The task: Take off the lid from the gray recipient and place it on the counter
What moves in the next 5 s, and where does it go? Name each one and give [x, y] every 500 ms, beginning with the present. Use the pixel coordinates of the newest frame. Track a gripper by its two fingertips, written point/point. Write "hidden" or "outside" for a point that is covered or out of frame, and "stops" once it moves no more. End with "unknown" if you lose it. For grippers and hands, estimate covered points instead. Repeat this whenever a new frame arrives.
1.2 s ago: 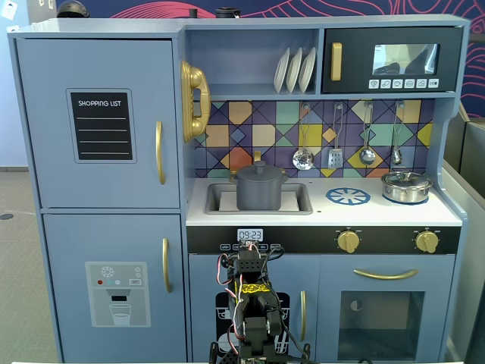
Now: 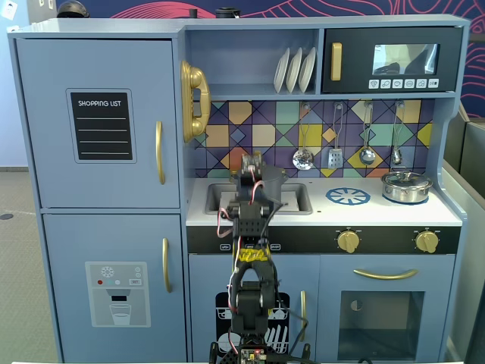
gray pot lid: [259, 172] [259, 172] [259, 172] [259, 172] [261, 168] [287, 161] [317, 173] [337, 200] [342, 205] stops
black robot gripper: [247, 176]/[253, 176] [244, 171]/[261, 170] [249, 167]/[264, 167] [254, 166]/[264, 166] [257, 161]/[265, 161] [282, 154]/[290, 154] [311, 166]/[319, 167] [333, 192]/[340, 193] [338, 199]/[348, 202] [323, 187]/[337, 189] [282, 219]/[294, 221]

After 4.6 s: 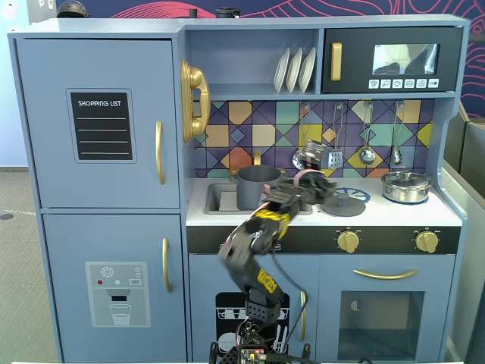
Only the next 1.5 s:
black robot gripper: [320, 184]/[334, 185] [273, 228]/[284, 229] [253, 256]/[260, 256] [251, 262]/[256, 262]

